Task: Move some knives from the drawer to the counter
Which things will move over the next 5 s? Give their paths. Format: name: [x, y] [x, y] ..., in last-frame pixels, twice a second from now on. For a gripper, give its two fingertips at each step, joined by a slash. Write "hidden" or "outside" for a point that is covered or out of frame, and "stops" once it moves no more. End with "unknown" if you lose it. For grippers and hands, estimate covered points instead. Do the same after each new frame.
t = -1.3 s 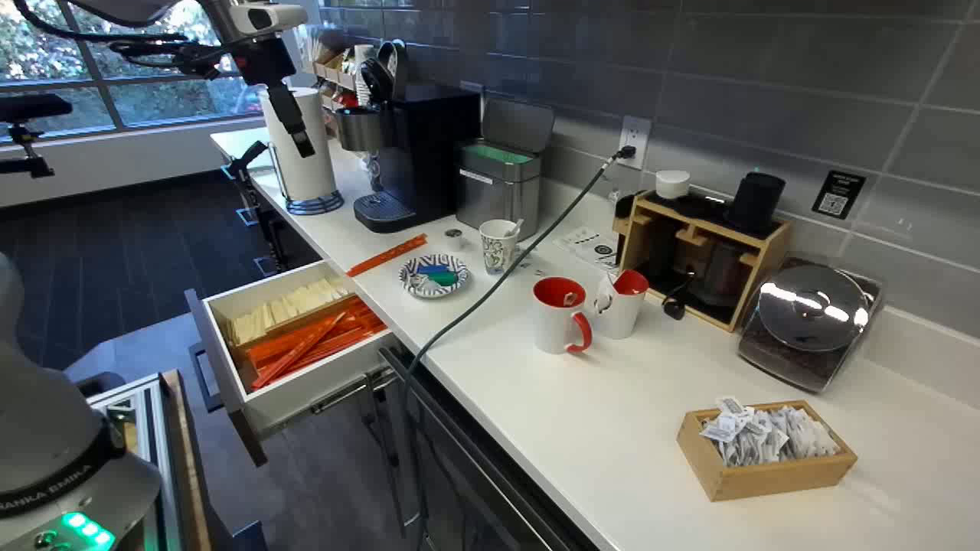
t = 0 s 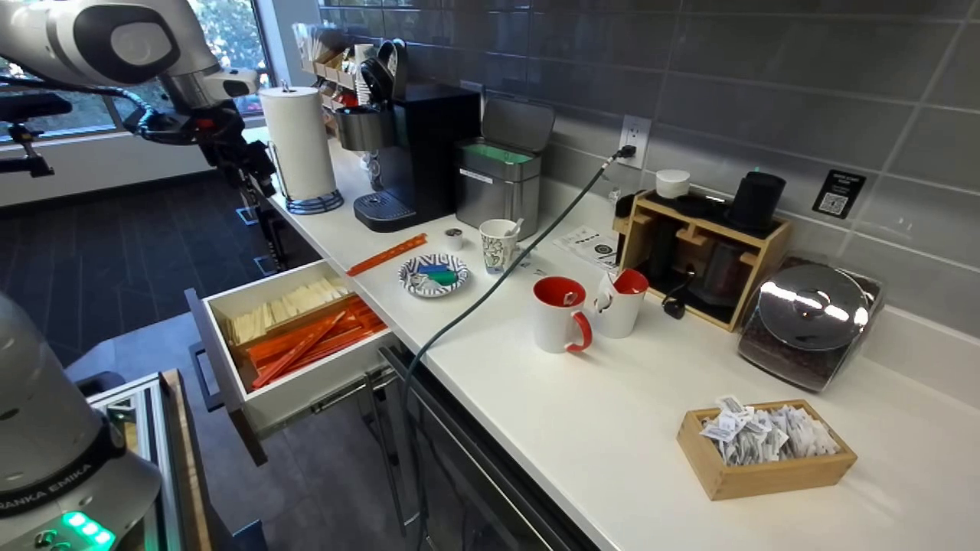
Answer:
gripper: [272, 196]/[242, 189] [264, 200]/[229, 194] [239, 244]/[195, 245] [243, 274]/[198, 286] [247, 273]/[204, 286] [259, 284]/[219, 299] [277, 291]/[240, 305] [273, 292]/[245, 303] [276, 294]/[241, 307] [275, 301]/[243, 313] [270, 305]/[260, 308]

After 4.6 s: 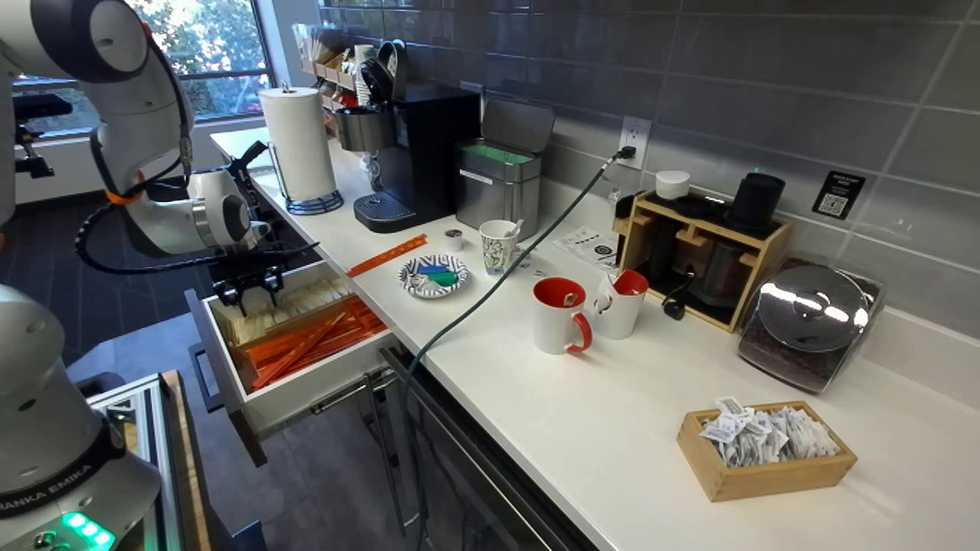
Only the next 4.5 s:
cream plastic knives: [262, 320] [263, 320] [265, 317] [262, 310] [260, 299] [269, 265] [288, 245] [338, 220] [341, 231] [343, 239]
gripper: [274, 304]/[246, 314] [268, 305]/[262, 308] [268, 305]/[263, 307] [263, 296]/[257, 297] [262, 282]/[256, 283] [282, 245]/[276, 246] [289, 235]/[284, 236] [364, 198]/[359, 199] [360, 225]/[356, 226] [373, 224]/[369, 225]

